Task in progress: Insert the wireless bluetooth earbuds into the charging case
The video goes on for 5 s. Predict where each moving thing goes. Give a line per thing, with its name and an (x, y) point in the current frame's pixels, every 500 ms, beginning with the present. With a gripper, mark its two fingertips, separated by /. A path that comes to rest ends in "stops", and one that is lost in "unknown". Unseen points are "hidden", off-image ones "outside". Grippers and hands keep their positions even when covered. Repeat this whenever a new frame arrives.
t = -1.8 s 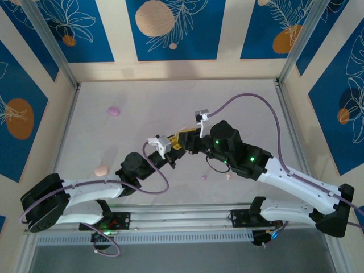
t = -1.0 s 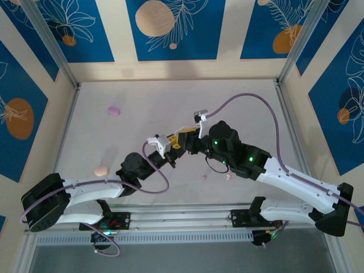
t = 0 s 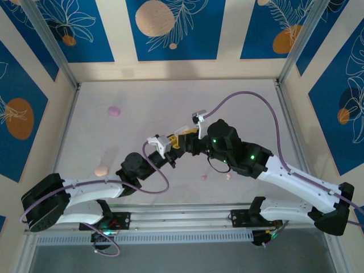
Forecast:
white charging case: (183, 134) (184, 138) (186, 144) (186, 145) (187, 146) (190, 139) (194, 131) hidden hidden hidden (205, 128)
robot's left gripper: (184, 137)/(187, 139) (185, 139)/(187, 142) (186, 147)/(189, 151) (187, 147)/(189, 151) (187, 146)/(189, 150) (188, 139)/(191, 144) (197, 133)/(200, 133) (210, 129)/(213, 128) (206, 129)/(210, 127) (201, 129)/(208, 126) (181, 123)/(192, 123)
robot's right gripper: (178, 136)/(185, 133) (185, 126)/(194, 123) (189, 128)/(198, 128) (186, 135)/(194, 135) (190, 140)/(197, 139) (215, 133)/(224, 134) (224, 138)/(233, 141) stops

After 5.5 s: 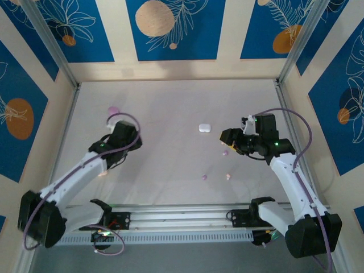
pink charging case: (101, 171) hidden hidden hidden hidden hidden hidden hidden hidden (172, 165) (169, 167)
robot's left gripper: (120, 142)/(136, 137) (97, 172)/(108, 158) (99, 177)/(105, 164) (101, 177)/(105, 168) (104, 171)/(108, 165) (148, 159)/(154, 154) (172, 168)/(178, 163) (168, 169)/(177, 161) (142, 155)/(153, 147) (124, 157)/(135, 148) (121, 158)/(132, 150)
robot's right gripper: (220, 138)/(227, 143) (219, 137)/(226, 143) (219, 138)/(226, 143) (219, 139)/(226, 144) (219, 139)/(226, 144) (218, 140)/(225, 145) (217, 143)/(224, 148) (206, 153)/(215, 157) (184, 160)/(194, 159) (174, 165)/(184, 164) (160, 171)/(169, 170)

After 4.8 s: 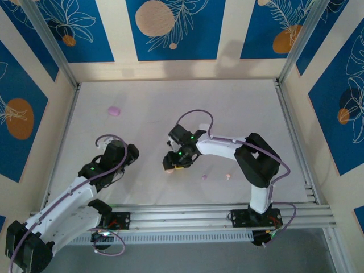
pink charging case: (169, 167) hidden (162, 165) (162, 165) (164, 166) (166, 170) (165, 172) (165, 173) (169, 165) (180, 143) (179, 144)
robot's left gripper: (122, 158)/(133, 149) (116, 157)/(128, 149) (110, 155)/(123, 147) (109, 154)/(122, 146) (110, 155)/(123, 147) (111, 154)/(124, 147) (112, 154)/(125, 147) (114, 153)/(126, 146) (127, 147)/(137, 144) (156, 139)/(162, 146) (170, 141)/(173, 155)
robot's right gripper: (166, 169)/(176, 168) (152, 173)/(161, 172) (156, 160)/(164, 152) (165, 173)/(164, 159) (165, 172)/(163, 160) (171, 177)/(170, 165) (173, 180)/(172, 167) (170, 178)/(169, 168) (169, 173)/(169, 166) (182, 149)/(182, 142) (180, 152)/(179, 144)

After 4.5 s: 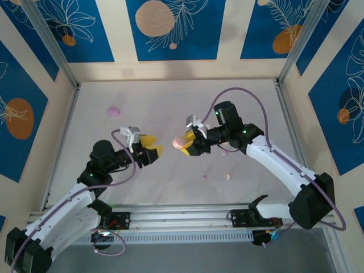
robot's left gripper: (156, 139)/(162, 146) (170, 141)/(173, 155) (175, 145)/(176, 153) (174, 144)/(175, 150) (174, 144)/(175, 150) (174, 144)/(175, 150) (174, 142)/(176, 152) (176, 143)/(179, 154) stops
robot's right gripper: (181, 149)/(182, 142) (180, 152)/(179, 144) (179, 154)/(179, 146) (183, 156)/(182, 145) (182, 154)/(181, 142) (182, 153)/(181, 141) (182, 151)/(182, 143) stops

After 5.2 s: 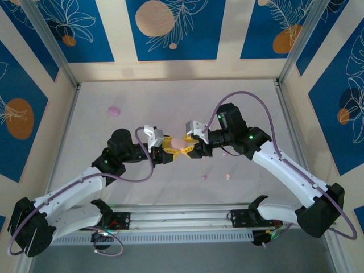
robot's right gripper: (182, 151)/(182, 143) (184, 149)/(185, 138) (182, 142)/(183, 133) (181, 140)/(181, 137) (180, 140)/(181, 137) (180, 139)/(181, 135) (181, 140)/(181, 137) (180, 140)/(181, 137) (181, 139)/(181, 136) (182, 139)/(184, 130) (215, 124)/(222, 123)

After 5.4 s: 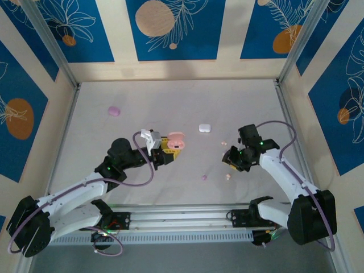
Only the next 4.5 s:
pink earbud: (229, 177) (229, 177) (226, 177) (223, 177) (218, 177) (215, 177) stops
robot's right gripper: (225, 161)/(231, 165) (228, 173)/(233, 177) (227, 173)/(232, 177) (224, 172)/(228, 176) (215, 175)/(220, 178) (215, 170)/(221, 172) (211, 170)/(217, 172) (210, 174)/(217, 176) (212, 173)/(219, 174) (213, 175)/(218, 176)

